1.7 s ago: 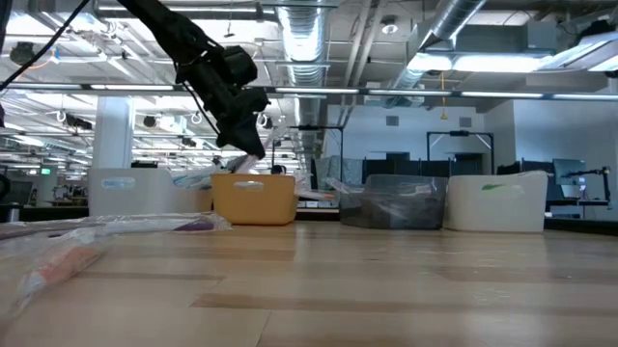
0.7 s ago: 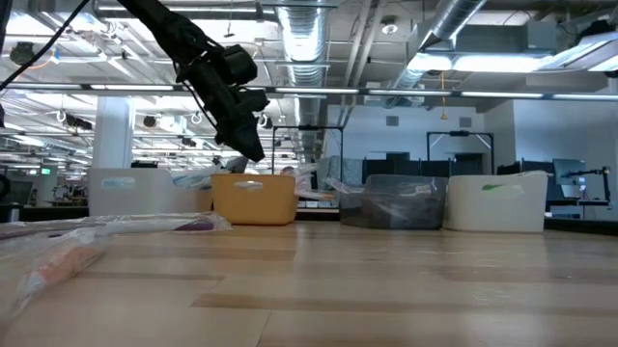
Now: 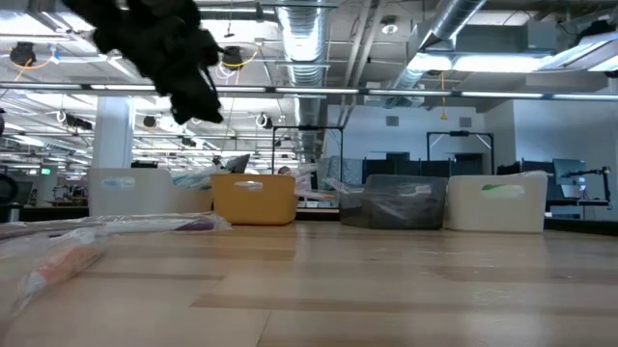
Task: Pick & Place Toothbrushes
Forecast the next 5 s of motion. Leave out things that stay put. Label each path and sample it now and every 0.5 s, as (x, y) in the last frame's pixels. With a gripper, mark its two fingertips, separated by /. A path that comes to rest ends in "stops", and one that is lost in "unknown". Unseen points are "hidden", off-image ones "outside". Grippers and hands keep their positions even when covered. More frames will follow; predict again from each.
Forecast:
purple toothbrush in plastic wrap: (124, 227) (124, 227) (124, 227) (124, 227) (124, 227) (124, 227) (124, 227) (119, 230) (115, 234) (131, 189) (288, 116)
orange toothbrush in plastic wrap: (45, 274) (45, 274) (45, 274) (45, 274) (45, 274) (45, 274) (45, 274) (37, 278) (32, 280) stops
robot's left gripper: (222, 122)/(220, 111) (201, 40)/(188, 22) (205, 56)/(193, 38) (209, 61)/(197, 43) stops
robot's right gripper: outside (191, 58)/(197, 69) (177, 84)/(180, 99) (176, 162)/(173, 162) (160, 177)/(163, 175) (163, 185)/(163, 182) (151, 179)/(151, 179) (150, 236)/(150, 232) (163, 242)/(164, 241) (183, 211)/(183, 211) (319, 108)/(319, 108)

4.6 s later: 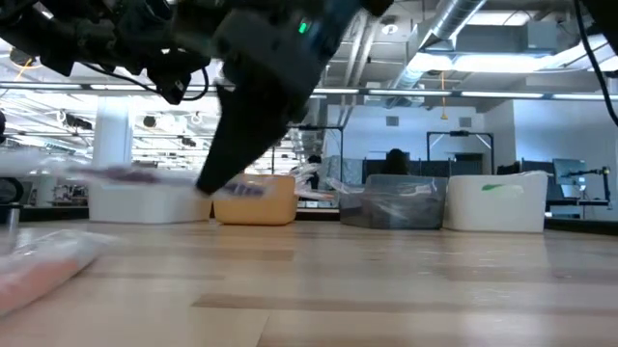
purple toothbrush in plastic wrap: (135, 177) (326, 101) (378, 134) (394, 165) (391, 178) (393, 182) stops
robot's left gripper: (209, 61)/(197, 43) (208, 63)/(197, 45) (208, 63)/(197, 45) (206, 70)/(195, 53) (206, 70)/(195, 52) (206, 70)/(195, 53) (206, 70)/(195, 53) (206, 70)/(195, 53) (219, 67)/(205, 51) (200, 8)/outside (200, 8)/outside
robot's right gripper: (200, 187)/(200, 187) (353, 101)/(354, 101) (400, 123)/(401, 123) (414, 165)/(414, 165) (401, 172)/(401, 172) (398, 177)/(406, 172) (407, 152)/(417, 145) (413, 82)/(418, 82) outside outside outside

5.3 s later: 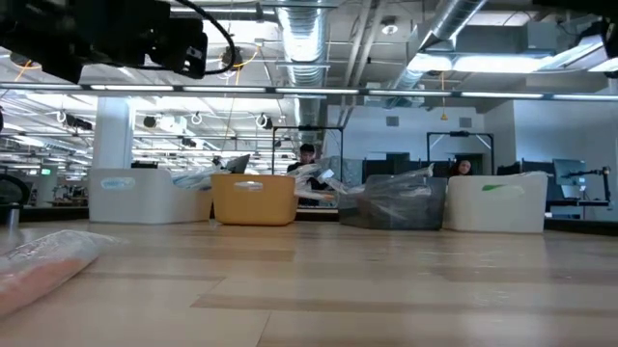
robot's left gripper: (198, 24)/(169, 10) (213, 40)/(185, 28) (213, 37)/(185, 26) (212, 38)/(184, 26) (212, 40)/(183, 27) (212, 40)/(184, 27) (211, 41)/(183, 28) (213, 43)/(185, 31) (214, 36)/(187, 25) (220, 33)/(195, 20) (210, 21)/(177, 9)
robot's right gripper: outside (544, 26)/(544, 26) (580, 24)/(580, 24) outside outside (498, 41)/(498, 41) (504, 62)/(504, 62) (502, 78)/(502, 78) stops

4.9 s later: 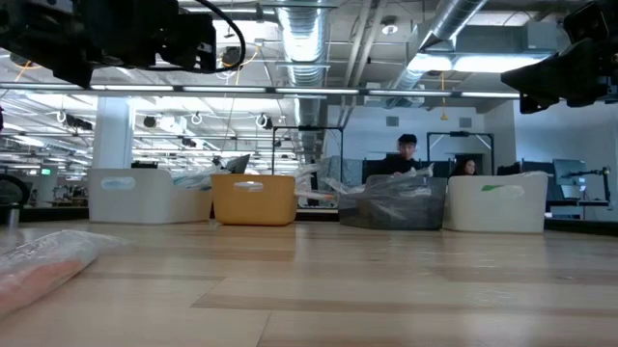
robot's left gripper: (208, 21)/(178, 10) outside (183, 52)/(91, 51) (154, 124)/(29, 135) (130, 134)/outside (146, 142)/outside (145, 134)/outside (126, 210)/outside (151, 253)/(11, 257) (160, 232)/(25, 228) (136, 256)/outside

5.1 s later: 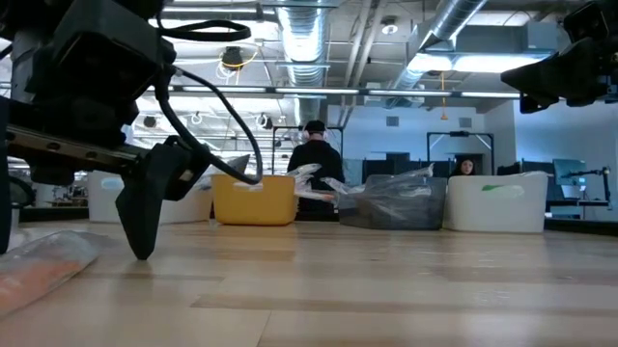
orange toothbrush in plastic wrap: (31, 280) (31, 280) (31, 280) (31, 280) (126, 277) (197, 276) (210, 266) (237, 176) (255, 58) (272, 46) (275, 49)
robot's left gripper: (139, 253)/(2, 252) (143, 249)/(6, 247) (137, 255)/outside (135, 257)/(7, 268) (132, 257)/(80, 262) (106, 266)/(98, 266) (109, 258)/(100, 259) (152, 214)/(146, 214) (201, 90)/(195, 89) (234, 87)/(231, 86) (257, 56)/(255, 54)

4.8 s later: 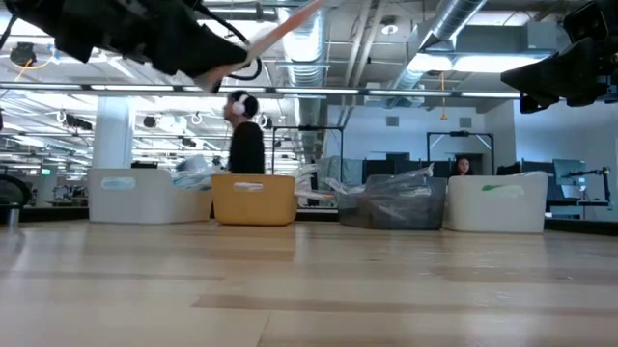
orange toothbrush in plastic wrap: (267, 40) (286, 61) (289, 83) (288, 106) (282, 131) (278, 151) (273, 159) (268, 166) hidden hidden hidden
robot's left gripper: (247, 63)/(245, 61) (266, 75)/(265, 73) (267, 92)/(267, 91) (275, 113)/(276, 111) (269, 145)/(270, 144) (267, 154)/(268, 153) (252, 172)/(254, 171) (251, 172)/(253, 171) (250, 172)/(253, 170) (250, 164)/(256, 160) (256, 100)/(260, 94)

